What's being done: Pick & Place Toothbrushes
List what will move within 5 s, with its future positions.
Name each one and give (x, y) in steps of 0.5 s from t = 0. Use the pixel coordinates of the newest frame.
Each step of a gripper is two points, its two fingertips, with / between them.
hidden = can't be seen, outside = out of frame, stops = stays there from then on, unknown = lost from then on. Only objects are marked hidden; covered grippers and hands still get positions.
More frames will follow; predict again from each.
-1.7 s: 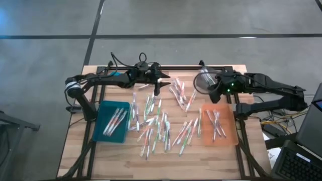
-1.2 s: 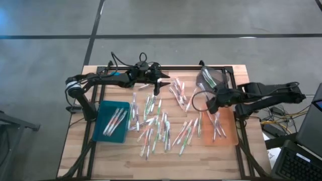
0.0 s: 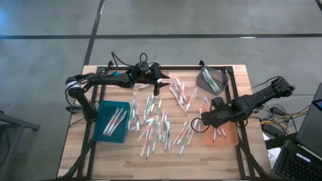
wrapped purple toothbrush: (210, 111) (211, 115) (213, 120) (215, 123) (217, 124) stops
robot's left gripper: (169, 78)/(170, 83) (169, 77)/(170, 83) (169, 75)/(170, 80) (169, 74)/(170, 80) (169, 74)/(170, 80) (169, 74)/(170, 80) (169, 74)/(170, 80) (169, 74)/(170, 80) (169, 75)/(170, 80) (168, 84)/(169, 89) (162, 93)/(164, 97)
robot's right gripper: (210, 117)/(211, 117) (217, 124)/(218, 124) (217, 129)/(217, 129) (215, 131)/(216, 131) (219, 128)/(220, 128) (217, 128)/(222, 128) (215, 125)/(220, 125) (213, 119)/(215, 119) (210, 109)/(211, 108) (211, 95)/(213, 94) (213, 91)/(216, 88)

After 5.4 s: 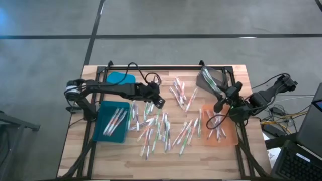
wrapped green toothbrush: (158, 112) (158, 112) (158, 112) (158, 112) (158, 111) (158, 110) (164, 106) (176, 103) (184, 107) stops
robot's left gripper: (157, 96)/(161, 99) (156, 102)/(160, 104) (158, 103)/(162, 106) (156, 102)/(160, 104) (158, 101)/(161, 103) (165, 100)/(166, 102) (170, 96)/(172, 97) (182, 94)/(183, 96) (185, 112)/(184, 114) (186, 108)/(185, 108) (186, 112)/(185, 111)
robot's right gripper: (213, 90)/(216, 86) (210, 92)/(215, 87) (210, 89)/(215, 85) (208, 93)/(214, 88) (209, 92)/(213, 88) (210, 91)/(212, 89) (210, 91)/(212, 90) (207, 96)/(209, 93) (203, 99)/(207, 95) (201, 101)/(205, 96) (194, 108)/(196, 102)

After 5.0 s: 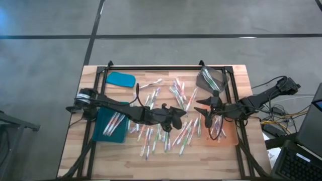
wrapped green toothbrush: (183, 107) (186, 108) (188, 108) (189, 108) (189, 107) (189, 107) (189, 105) (194, 97) (199, 84) (203, 79) (207, 74)
robot's left gripper: (186, 112)/(185, 111) (190, 113)/(188, 112) (192, 113)/(191, 111) (192, 113)/(191, 112) (192, 113)/(191, 112) (192, 113)/(191, 112) (192, 113)/(191, 112) (191, 111)/(191, 112) (187, 108)/(187, 110) (185, 108)/(185, 110) (181, 104)/(182, 106)
robot's right gripper: (194, 108)/(196, 102) (191, 110)/(193, 103) (191, 110)/(193, 102) (187, 107)/(190, 99) (187, 104)/(188, 101) (188, 103)/(188, 102) (188, 103)/(188, 103) (193, 95)/(193, 95) (199, 84)/(199, 84) (201, 79)/(201, 79) (210, 70)/(211, 70)

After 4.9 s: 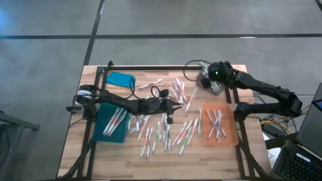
wrapped green toothbrush: (206, 74) (207, 74) (208, 76) (209, 78) (210, 79) stops
robot's left gripper: (182, 104)/(182, 106) (174, 98)/(175, 100) (162, 94)/(162, 96) stops
robot's right gripper: (209, 71)/(209, 71) (208, 70)/(209, 69) (210, 75)/(211, 75) (212, 76)/(212, 76) (211, 79)/(211, 78) (210, 80)/(210, 80) (211, 82)/(211, 82) (209, 82)/(211, 81) (208, 80)/(211, 78) (210, 75)/(213, 73) (208, 71)/(210, 70)

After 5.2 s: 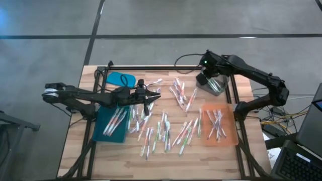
robot's left gripper: (160, 94)/(161, 96) (160, 94)/(161, 96) (160, 96)/(160, 98) (158, 107)/(158, 108) (149, 126)/(149, 126) (150, 121)/(150, 121) (147, 118)/(147, 118) (150, 125)/(147, 123) (152, 123)/(149, 121) (150, 121)/(146, 119) (149, 120)/(146, 118)
robot's right gripper: (205, 74)/(206, 73) (199, 86)/(199, 86) (197, 90)/(197, 90) (201, 92)/(201, 92) (203, 95)/(203, 95) (200, 96)/(200, 96) stops

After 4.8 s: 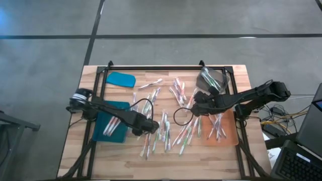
wrapped red toothbrush: (144, 127) (144, 127) (143, 126) (146, 125) (152, 125) (155, 109) (130, 82) (115, 74) (114, 90) (112, 108) (110, 118)
robot's left gripper: (149, 120)/(146, 118) (149, 119)/(146, 118) (148, 118)/(147, 118) (152, 118)/(151, 118) (157, 117)/(156, 117) (158, 103)/(157, 104) (135, 75)/(136, 77) (118, 79)/(119, 80) (115, 99)/(116, 100) (107, 115)/(108, 115) (105, 123)/(106, 124)

